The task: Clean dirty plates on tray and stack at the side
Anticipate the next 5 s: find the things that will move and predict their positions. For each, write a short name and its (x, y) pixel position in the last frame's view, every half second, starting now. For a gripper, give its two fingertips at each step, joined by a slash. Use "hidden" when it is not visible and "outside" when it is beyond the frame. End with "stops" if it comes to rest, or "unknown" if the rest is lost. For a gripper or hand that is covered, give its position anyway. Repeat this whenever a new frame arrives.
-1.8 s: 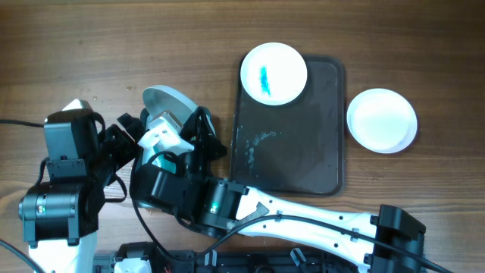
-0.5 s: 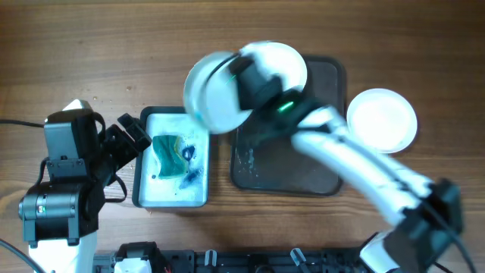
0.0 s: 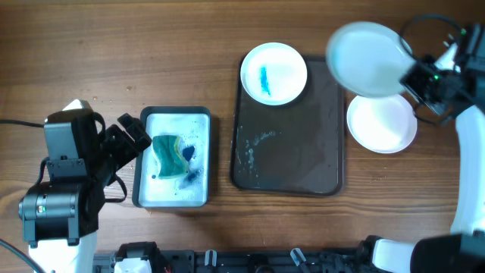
white plate: (370, 59) (384, 124) stops
white plate: (274, 74) (274, 74) (272, 77) (271, 80) (270, 83) (270, 95) (271, 98) (284, 111) (285, 132) (286, 149) (286, 149)
robot's left gripper: (103, 150)/(139, 124) (103, 150)/(139, 124) (103, 150)/(139, 124) (103, 150)/(139, 124) (103, 150)/(139, 124) (103, 150)/(139, 124) (103, 150)/(139, 124) (103, 150)/(139, 124) (119, 159)/(151, 136) (155, 162)/(167, 155) (172, 166)/(172, 166)
robot's right gripper: (410, 84)/(410, 84) (407, 129)/(419, 141) (317, 68)/(337, 68) (305, 68)/(325, 67) (303, 86)/(303, 86) (297, 80)/(319, 80) (298, 99)/(298, 99) (329, 115)/(329, 115) (317, 151)/(324, 154) (317, 133)/(330, 135) (317, 134)/(331, 136)

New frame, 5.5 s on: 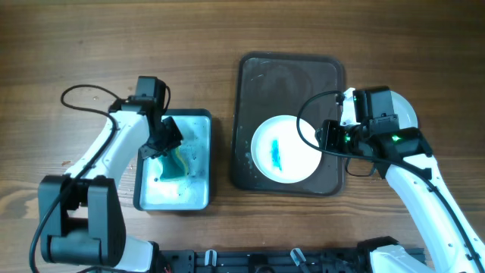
white plate: (286, 149) (286, 149) (286, 149) (286, 149) (286, 149) (284, 144) (282, 141) (282, 140) (283, 139) (281, 141) (279, 143)
green and yellow sponge: (173, 160) (172, 163) (171, 165) (171, 168) (164, 131) (204, 118) (260, 128) (279, 136) (277, 128) (268, 134) (258, 140)
robot's left gripper: (164, 150)/(174, 145) (165, 155)/(170, 153) (162, 160)/(174, 155) (170, 169)/(170, 169) (160, 130)/(160, 130) (192, 118)/(192, 118) (275, 126)/(275, 126) (261, 136)/(261, 137) (281, 130)/(281, 130) (284, 152)/(284, 152) (251, 139)/(251, 139)
robot's right gripper: (317, 134)/(331, 136) (317, 134)/(331, 136) (317, 134)/(331, 136) (324, 131)/(344, 135) (320, 139)/(338, 143) (313, 143)/(315, 144) (313, 144)/(314, 144) (313, 145)/(313, 145) (313, 146)/(314, 146) stops

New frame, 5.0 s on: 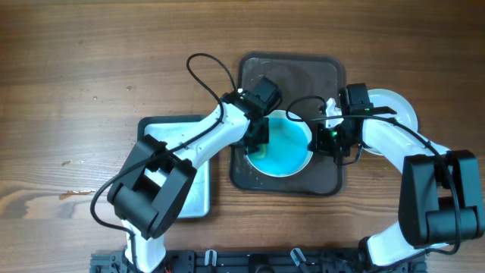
green and yellow sponge: (258, 140) (273, 133) (289, 139) (280, 153) (253, 142) (253, 142) (252, 141) (250, 143) (229, 148) (178, 155) (172, 168)
robot's left gripper: (251, 139)/(251, 139) (277, 121)/(277, 121) (295, 144)/(295, 144) (276, 161)/(276, 161) (248, 143)/(248, 143) (247, 126)/(247, 126) (228, 123)/(241, 124) (252, 141)/(255, 142) (230, 133)/(230, 133) (175, 159)/(176, 159) (153, 147)/(188, 131)
robot's right gripper: (310, 148)/(311, 148) (312, 148)/(312, 148) (312, 148)/(312, 148) (312, 148)/(312, 148) (311, 147)/(311, 147) (311, 147)/(311, 147) (311, 147)/(311, 147) (311, 147)/(311, 147) (311, 148)/(311, 148) (311, 143)/(311, 143) (317, 137)/(318, 138)

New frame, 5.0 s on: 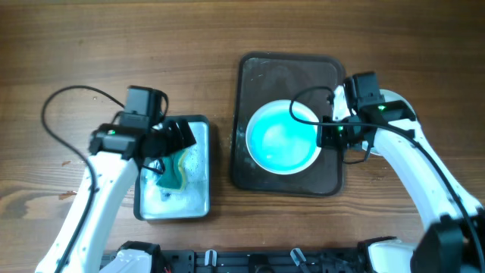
white plate: (283, 137) (230, 135) (192, 135) (184, 140) (185, 142) (185, 144) (188, 143) (201, 123) (256, 99) (361, 74) (379, 113)
robot's left gripper: (155, 150)/(189, 135) (103, 136)/(137, 110) (87, 143)/(121, 114) stops
robot's right gripper: (318, 139)/(319, 139) (244, 122)/(244, 121) (222, 122)/(223, 122) (213, 126)/(213, 126) (205, 133)/(205, 133) (205, 132)/(206, 132) (210, 127)/(210, 127) (221, 105)/(222, 105) (269, 89)/(269, 89) (427, 104)/(427, 104) (403, 124)/(416, 140)

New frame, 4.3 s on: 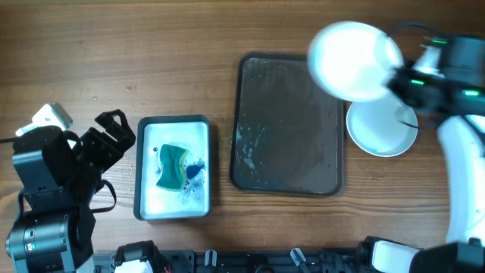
white plate: (355, 61) (373, 100) (383, 123) stops
robot's left gripper: (87, 143)/(120, 114) (87, 143)/(120, 114) (87, 143)/(120, 114) (87, 143)/(120, 114) (87, 143)/(120, 114) (87, 143)/(120, 114) (82, 138)/(116, 110) (120, 138)/(156, 135) (145, 145)/(177, 146) stops
robot's right gripper: (398, 83)/(399, 84) (404, 127)/(416, 143) (341, 128)/(371, 125) (354, 123)/(394, 118) (340, 146)/(379, 137) stops

